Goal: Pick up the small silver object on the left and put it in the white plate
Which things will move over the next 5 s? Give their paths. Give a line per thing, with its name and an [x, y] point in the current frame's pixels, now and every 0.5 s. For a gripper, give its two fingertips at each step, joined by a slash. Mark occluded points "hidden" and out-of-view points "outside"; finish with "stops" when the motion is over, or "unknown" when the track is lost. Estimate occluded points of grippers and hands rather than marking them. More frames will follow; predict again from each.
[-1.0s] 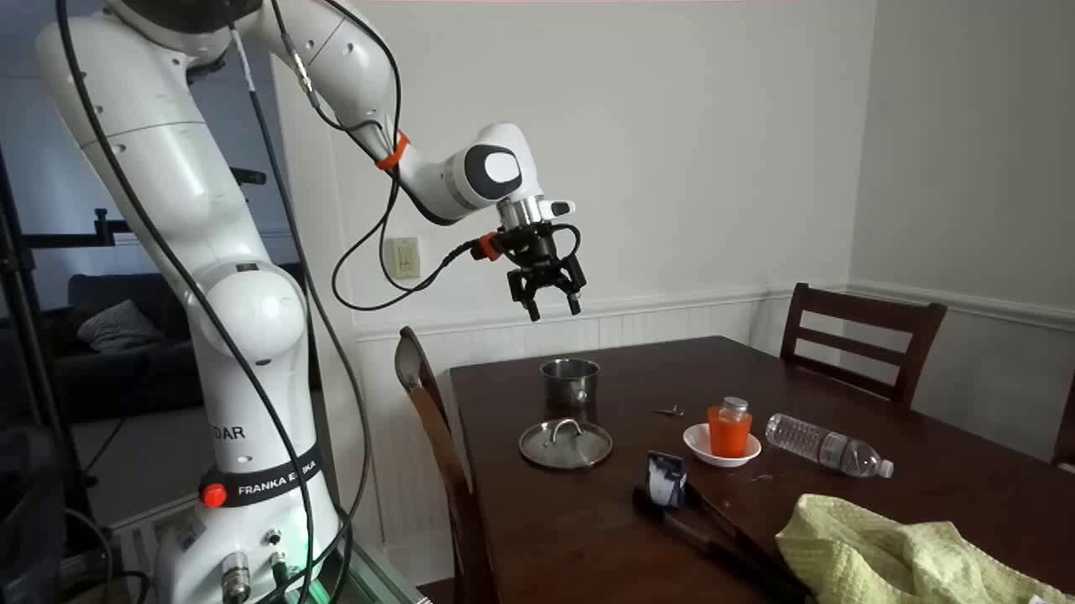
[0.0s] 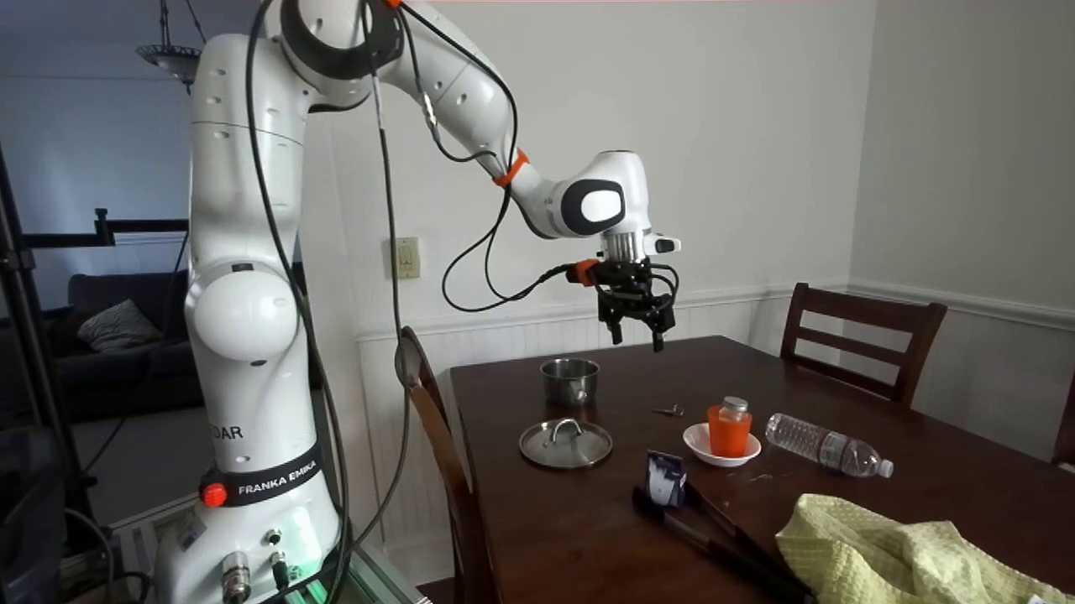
gripper: [657, 350]/[619, 344] [668, 360]/[634, 351] [668, 361]/[636, 350] [674, 397]/[649, 380] [678, 405]/[655, 388] [680, 405]/[664, 385] [679, 417]/[669, 399] [680, 416]/[674, 405] [672, 412]/[672, 411] [684, 393]/[683, 392] [686, 393]/[686, 392]

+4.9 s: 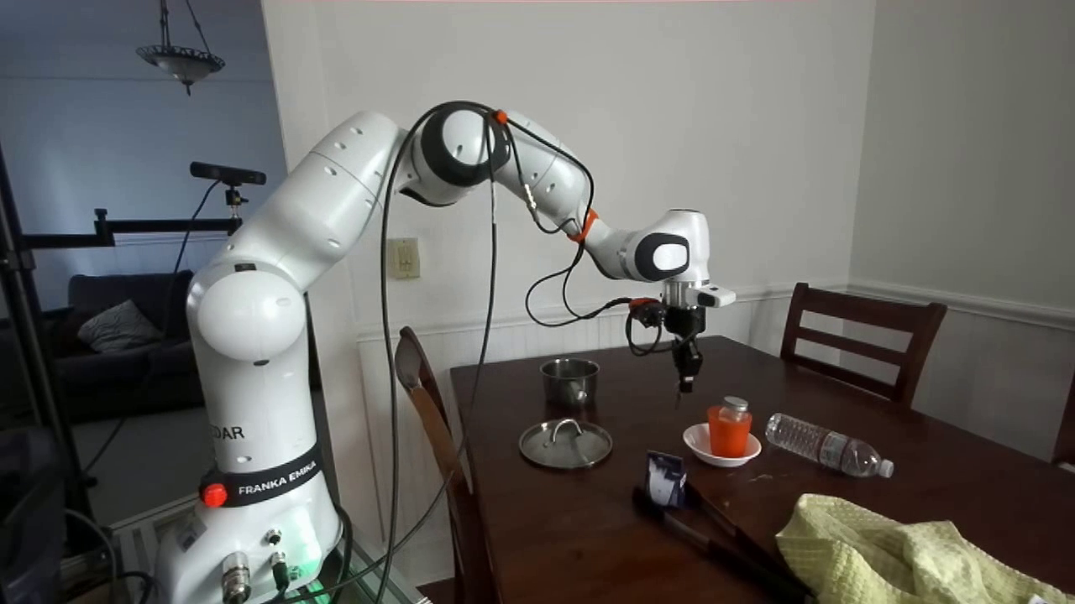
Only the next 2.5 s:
small silver keys: [680, 394] [665, 401] [678, 403] [687, 404] [695, 411] [708, 416]
gripper: [687, 392]/[686, 391] [668, 402]/[668, 402] [688, 407]/[688, 406] [693, 405]/[693, 404] [699, 412]/[699, 410] [711, 414]/[705, 408]

